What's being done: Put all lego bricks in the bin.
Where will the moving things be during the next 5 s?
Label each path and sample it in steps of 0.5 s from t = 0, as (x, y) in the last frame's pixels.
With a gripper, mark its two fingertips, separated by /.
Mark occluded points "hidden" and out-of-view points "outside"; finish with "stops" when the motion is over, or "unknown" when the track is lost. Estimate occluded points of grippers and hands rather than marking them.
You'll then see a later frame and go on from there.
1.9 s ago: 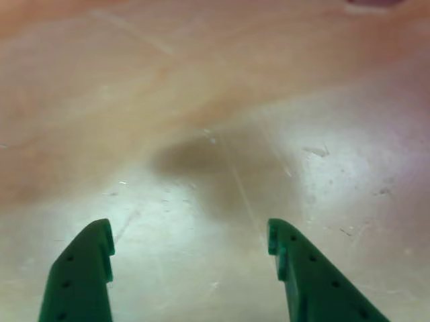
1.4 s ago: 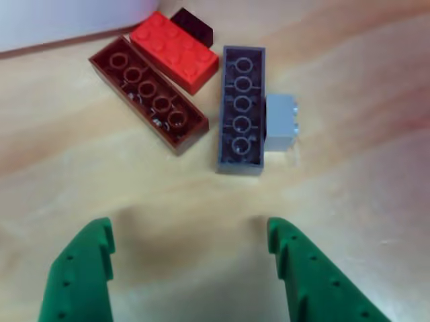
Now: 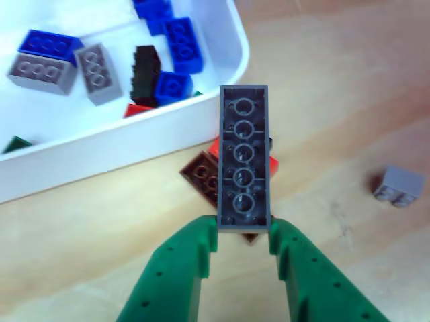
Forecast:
long dark gray lego brick: (244, 158) (273, 157) (317, 155) hidden hidden (241, 10) (311, 34) (318, 127) (292, 133) hidden hidden
long brown lego brick: (225, 197) (306, 303) hidden hidden (158, 112) (228, 195) (244, 210) (244, 210) (271, 208) hidden hidden
small light gray lego brick: (399, 187) hidden hidden hidden (374, 150) (417, 240) hidden hidden hidden (326, 1) (168, 137)
red 2x4 lego brick: (243, 155) (347, 285) (379, 294) hidden (192, 70) (314, 144) (410, 153) (425, 236) (417, 210) hidden (50, 117)
small black lego brick: (263, 140) (338, 262) hidden hidden (215, 48) (359, 132) hidden hidden hidden hidden (145, 87)
green gripper: (214, 216)/(273, 219) (167, 218)/(272, 219) (119, 219)/(271, 219) (139, 216)/(271, 219) (114, 217)/(271, 218) (194, 215)/(273, 218) (214, 216)/(274, 219) (214, 215)/(273, 219) (123, 219)/(271, 219) (125, 216)/(271, 218) (133, 215)/(271, 218)

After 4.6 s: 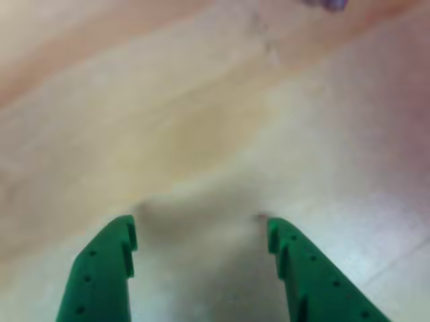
long dark gray lego brick: hidden hidden hidden hidden hidden (331, 203) hidden (55, 27) hidden hidden (91, 79)
long brown lego brick: hidden hidden hidden hidden hidden (292, 204) (219, 47) hidden hidden hidden (69, 181)
small light gray lego brick: (326, 1) (128, 170) (208, 191) (241, 206) (243, 217) (244, 224) hidden (8, 79) hidden hidden (44, 137)
red 2x4 lego brick: hidden (50, 117) (121, 121) (225, 165) (350, 235) (408, 213) (364, 51) (253, 102) (193, 161) (199, 199) (217, 207)
small black lego brick: hidden (145, 87) (229, 89) hidden hidden hidden (424, 5) (340, 86) (304, 136) (310, 174) (335, 160)
green gripper: (131, 215)/(271, 218) (133, 215)/(271, 218) (160, 214)/(271, 218) (183, 214)/(272, 218) (202, 216)/(273, 219) (190, 217)/(273, 219) (132, 218)/(271, 219) (121, 216)/(271, 218) (122, 216)/(271, 218) (144, 215)/(271, 218) (161, 214)/(273, 218)

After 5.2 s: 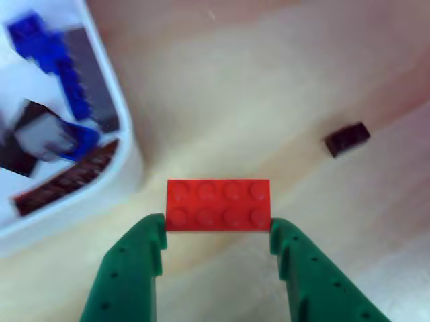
long dark gray lego brick: (91, 79) (307, 146) (266, 72) hidden hidden hidden hidden hidden (296, 180) (298, 177) hidden
long brown lego brick: (69, 181) (300, 220) (263, 152) hidden hidden hidden hidden (3, 263) (175, 264) (295, 256) hidden
small light gray lego brick: (44, 137) (277, 186) (249, 109) hidden hidden hidden hidden (2, 205) (166, 213) (280, 212) hidden
red 2x4 lego brick: (218, 205) (218, 206) (171, 163) hidden hidden hidden hidden hidden hidden (210, 257) hidden
small black lego brick: (347, 140) hidden hidden hidden (247, 131) (185, 194) (216, 221) (236, 218) (243, 218) (227, 257) hidden
green gripper: (162, 214)/(273, 219) (162, 215)/(274, 219) (96, 223)/(271, 220) (116, 218)/(271, 218) (126, 216)/(271, 218) (133, 215)/(271, 217) (186, 214)/(272, 218) (206, 215)/(272, 219) (214, 216)/(272, 219) (171, 216)/(271, 219) (208, 219)/(271, 220)

